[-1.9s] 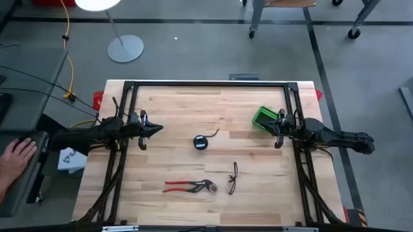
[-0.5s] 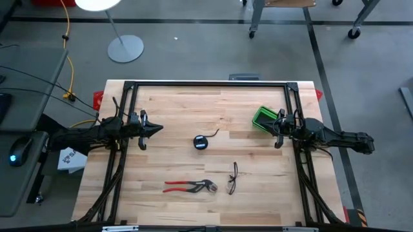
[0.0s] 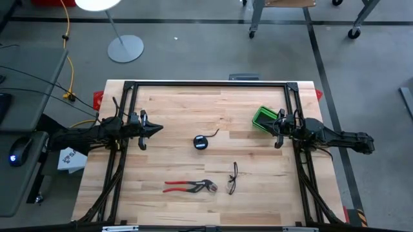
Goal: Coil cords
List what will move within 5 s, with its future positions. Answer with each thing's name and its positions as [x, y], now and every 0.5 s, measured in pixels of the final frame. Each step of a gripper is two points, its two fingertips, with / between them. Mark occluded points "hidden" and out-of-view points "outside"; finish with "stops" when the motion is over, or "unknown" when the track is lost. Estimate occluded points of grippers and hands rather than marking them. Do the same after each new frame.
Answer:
black spool of cord: [201, 142] [201, 142] [201, 142] [201, 142] [201, 142] [201, 142] [200, 143] [199, 143] [199, 138] [199, 112] [205, 105]
robot's left gripper: [163, 128]/[163, 128] [161, 121]/[161, 121] [154, 100]/[154, 100] [189, 93]/[189, 93] [200, 128]/[200, 128] [192, 141]/[194, 144] [189, 136]/[195, 139] [193, 140]/[199, 142] [197, 136]/[197, 136] [194, 113]/[194, 113] [203, 107]/[203, 107]
robot's right gripper: [260, 124]/[260, 124] [260, 124]/[260, 124] [260, 124]/[260, 124] [260, 124]/[260, 124] [270, 110]/[270, 110] [249, 121]/[249, 120] [245, 128]/[249, 125] [247, 126]/[250, 123] [245, 125]/[247, 122] [232, 118]/[233, 113] [223, 107]/[225, 100]

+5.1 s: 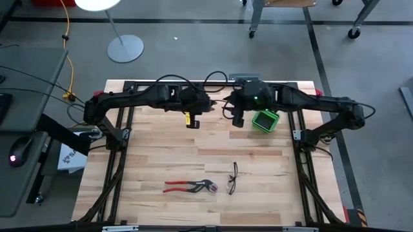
black spool of cord: [207, 105] [208, 104] [210, 103] [210, 103] [212, 104] [215, 118] [212, 147] stops
robot's left gripper: [205, 106]/[204, 106] [206, 105]/[206, 106] [209, 105]/[209, 105] [209, 105]/[209, 105] [210, 105]/[210, 105] [203, 104]/[203, 110] [195, 116]/[197, 122] [191, 138]/[193, 143] [185, 137]/[187, 142] [185, 128]/[186, 133] [183, 127]/[185, 132]
robot's right gripper: [222, 108]/[223, 101] [219, 104]/[221, 98] [219, 103]/[221, 98] [219, 104]/[220, 101] [220, 102]/[220, 102] [223, 101]/[223, 101] [232, 91]/[232, 91] [239, 127]/[239, 125] [222, 148]/[226, 148] [214, 144]/[219, 148] [217, 145]/[218, 146]

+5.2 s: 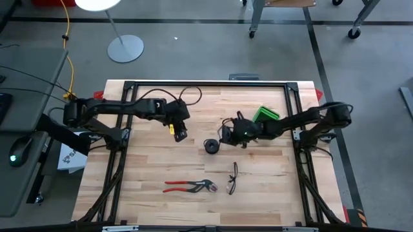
black spool of cord: [212, 146] [212, 136] [219, 121] [221, 115] stops
robot's left gripper: [184, 124]/[186, 129] [197, 97]/[200, 102] [188, 82]/[190, 89] [183, 93]/[186, 100] [203, 111]/[206, 116] [209, 112]/[215, 113] [214, 111]/[220, 111] stops
robot's right gripper: [219, 141]/[219, 141] [223, 102]/[223, 102] [244, 57]/[244, 57] [247, 52]/[247, 52] [254, 80]/[255, 78] [254, 83]/[260, 75] [255, 82]/[261, 75] [255, 82]/[260, 75] [254, 82]/[260, 74] [253, 81]/[259, 73] [252, 80]/[258, 72]

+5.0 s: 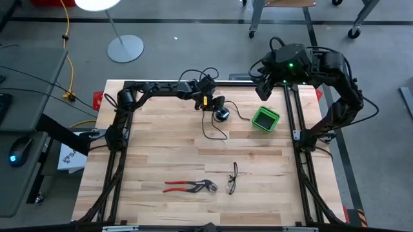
black spool of cord: [222, 114] [222, 114] [222, 114] [222, 114] [224, 115] [225, 114] [212, 100] [189, 78] [172, 62] [184, 65] [190, 68]
robot's left gripper: [215, 110]/[221, 110] [221, 104]/[225, 103] [224, 106]/[229, 104] [214, 110]/[219, 109] [217, 115]/[222, 114] [222, 116]/[226, 115] [223, 105]/[223, 105] [188, 79]/[188, 79] [169, 71]/[169, 71] [182, 73]/[182, 73] [187, 74]/[187, 74]
robot's right gripper: [252, 80]/[258, 72] [252, 79]/[258, 71] [252, 79]/[258, 72] [250, 77]/[257, 70] [250, 77]/[257, 70] [250, 77]/[256, 70] [252, 77]/[258, 69] [230, 84]/[234, 75] [197, 72]/[199, 62] [196, 77]/[197, 68] [200, 74]/[201, 66]

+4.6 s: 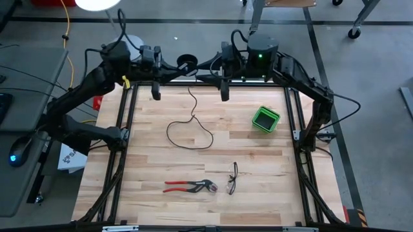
black spool of cord: [187, 65] [190, 68] [192, 69] [194, 69] [196, 67] [204, 61] [199, 62] [196, 61] [194, 61] [187, 56] [176, 45]
robot's left gripper: [184, 72]/[184, 72] [187, 75]/[187, 75] [191, 77]/[191, 77] [191, 75]/[191, 75] [189, 76]/[189, 77] [169, 69]/[172, 76] [178, 67]/[178, 73] [186, 66]/[186, 72] [186, 69]/[186, 70] [180, 62]/[180, 62] [164, 46]/[164, 46]
robot's right gripper: [196, 77]/[197, 68] [203, 72]/[204, 64] [200, 77]/[202, 68] [200, 76]/[201, 73] [201, 73]/[202, 73] [212, 69]/[212, 69] [204, 66]/[204, 66] [199, 68]/[199, 68] [199, 66]/[199, 66] [201, 65]/[201, 62] [188, 80]/[189, 70]

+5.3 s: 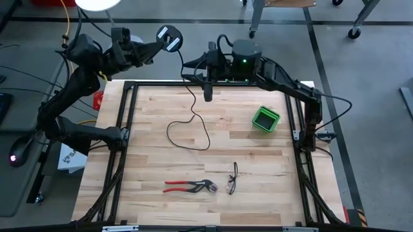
black spool of cord: [169, 39] [162, 26] [159, 24] [166, 29] [178, 43] [182, 53] [179, 68] [166, 82] [163, 80] [158, 64] [159, 53]
robot's left gripper: [163, 43]/[163, 43] [157, 33]/[157, 33] [154, 30]/[154, 30] [155, 31]/[155, 31] [174, 52]/[174, 52] [177, 60]/[177, 60] [173, 74]/[173, 74] [161, 89]/[161, 89] [157, 84]/[157, 84] [153, 69]/[153, 69] [155, 61]/[155, 61]
robot's right gripper: [182, 76]/[183, 67] [177, 66]/[180, 60] [174, 66]/[177, 61] [169, 65]/[170, 65] [164, 67]/[164, 67] [165, 62]/[165, 62] [166, 57]/[166, 57] [168, 54]/[168, 54] [171, 56]/[171, 56] [176, 61]/[176, 61] [176, 67]/[176, 64]

